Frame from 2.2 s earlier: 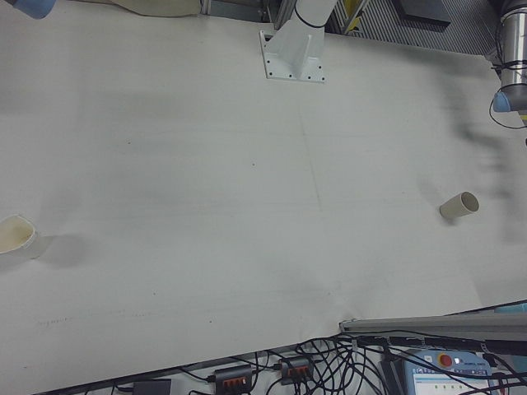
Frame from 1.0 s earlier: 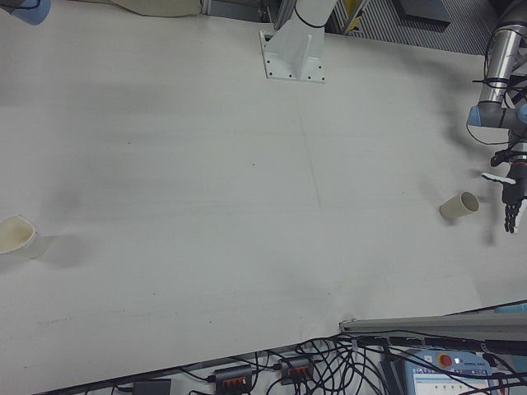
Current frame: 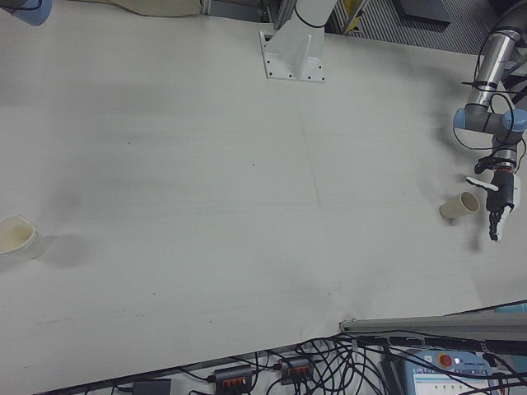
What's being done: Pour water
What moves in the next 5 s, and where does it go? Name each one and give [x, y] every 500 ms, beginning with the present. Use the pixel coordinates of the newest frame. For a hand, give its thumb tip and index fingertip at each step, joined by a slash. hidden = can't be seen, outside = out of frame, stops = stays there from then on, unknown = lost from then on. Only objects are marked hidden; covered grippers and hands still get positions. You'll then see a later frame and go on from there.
beige cup: [459, 206] [459, 206] [459, 206] [458, 205] [457, 203] [459, 200] [461, 196] [463, 191] [465, 184] [466, 178] [466, 178]
right robot hand: [466, 179]/[498, 240] [454, 184]/[487, 240] [447, 188]/[479, 241] [445, 187]/[472, 230] [442, 185]/[461, 210] [445, 184]/[464, 206] [449, 183]/[469, 202] [453, 181]/[472, 197] [455, 173]/[475, 189] [456, 167]/[477, 184] [456, 167]/[477, 184]

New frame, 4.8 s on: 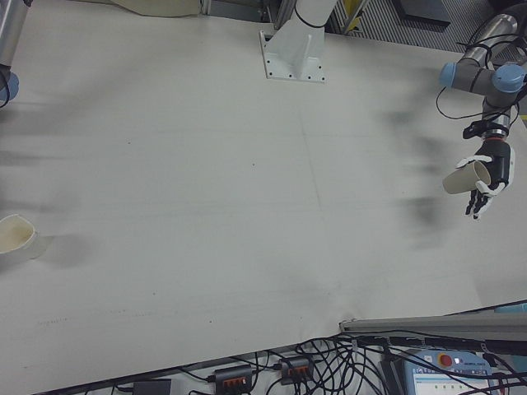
beige cup: [466, 178] [467, 178] [467, 178] [462, 178] [445, 175] [428, 173] [394, 170] [350, 167] [315, 161] [301, 152] [302, 147]
white paper cup: [20, 237] [20, 236] [21, 235] [20, 231] [17, 221] [13, 211] [41, 186] [90, 153] [150, 121] [217, 100] [250, 103]
left robot hand: outside outside outside [41, 215]/[29, 257] [36, 207]/[32, 240] [31, 199]/[34, 223] [55, 171]/[71, 202] [96, 131]/[129, 178] [155, 95]/[196, 149] [233, 76]/[267, 119] [274, 82]/[302, 110]
right robot hand: [456, 167]/[477, 184] [456, 167]/[477, 184] [457, 168]/[477, 184] [452, 167]/[472, 183] [434, 164]/[453, 180] [417, 162]/[435, 178] [384, 158]/[398, 175] [340, 153]/[351, 173] [305, 146]/[312, 166] [290, 135]/[295, 154] [296, 126]/[293, 147]

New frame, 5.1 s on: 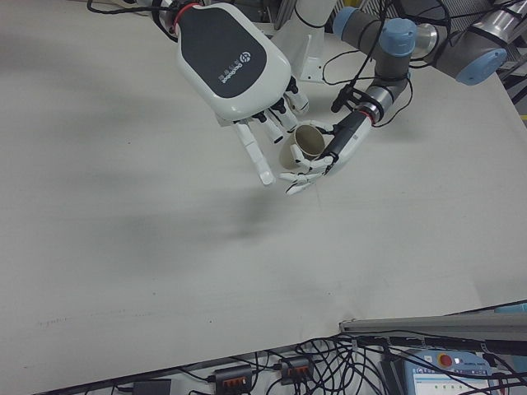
beige cup: [302, 146] hidden hidden [299, 126] [330, 130] [379, 136] [413, 150] [438, 169] [462, 188] [471, 192] [478, 194]
white paper cup: [254, 104] [271, 115] [271, 104] [269, 89] [217, 70] [134, 49] hidden hidden hidden hidden hidden
left robot hand: [278, 83]/[306, 109] [295, 96]/[319, 109] [299, 84]/[325, 103] [301, 69]/[331, 97] [242, 48]/[274, 91] [148, 24]/[181, 85] outside outside outside outside outside
right robot hand: [296, 125]/[293, 146] [291, 110]/[287, 130] [293, 105]/[285, 124] [295, 102]/[285, 119] [323, 106]/[320, 121] [366, 114]/[375, 126] [399, 131]/[413, 142] [425, 152]/[440, 163] [451, 173]/[466, 185] [460, 178]/[475, 190] [468, 182]/[482, 193]

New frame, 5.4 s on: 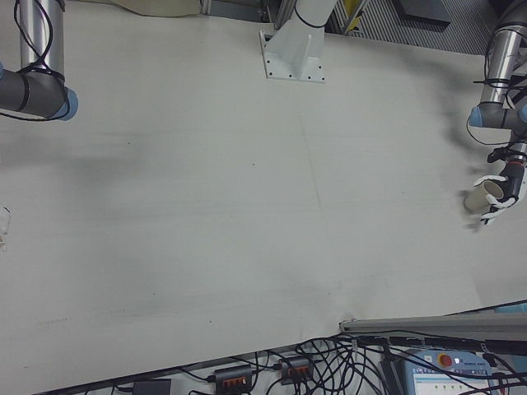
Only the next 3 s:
white paper cup: [1, 237] [2, 234] [5, 233] [15, 235] [26, 238] stops
left robot hand: [8, 212]/[4, 245] [12, 212]/[7, 248] [18, 213]/[13, 251] [34, 217]/[31, 255] [49, 221]/[48, 260] [52, 223]/[48, 262] [50, 224]/[44, 263]
right robot hand: [474, 184]/[487, 196] [473, 176]/[490, 213] [472, 170]/[492, 226] outside outside outside outside

